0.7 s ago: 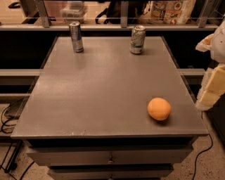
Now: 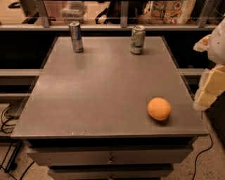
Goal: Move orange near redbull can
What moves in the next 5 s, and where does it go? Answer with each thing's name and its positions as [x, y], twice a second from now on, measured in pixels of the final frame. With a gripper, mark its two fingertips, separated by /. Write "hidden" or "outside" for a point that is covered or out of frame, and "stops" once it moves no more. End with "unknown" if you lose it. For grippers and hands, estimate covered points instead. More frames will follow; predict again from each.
orange: [159, 109] [159, 109] [159, 109] [159, 109] [159, 105] [157, 102] [157, 96] [159, 82] [161, 58] [153, 61] [135, 58]
robot gripper: [199, 107]/[195, 48] [186, 112]/[185, 56] [173, 116]/[175, 63] [166, 121]/[171, 73] [162, 117]/[165, 85] [159, 112]/[159, 92] [159, 107]/[160, 86] [161, 94]/[162, 72] [162, 70]/[164, 48] [154, 72]/[157, 51] [135, 69]/[140, 50]

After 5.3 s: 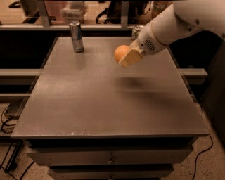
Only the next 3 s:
orange: [123, 54] [115, 52] [107, 49] [99, 46] [91, 43] [87, 44] [86, 45]
robot gripper: [122, 65]/[128, 47] [115, 63]/[120, 46] [107, 59]/[112, 44] [98, 56]/[104, 42] [90, 52]/[96, 39] [86, 52]/[91, 41] [85, 54]/[90, 42]

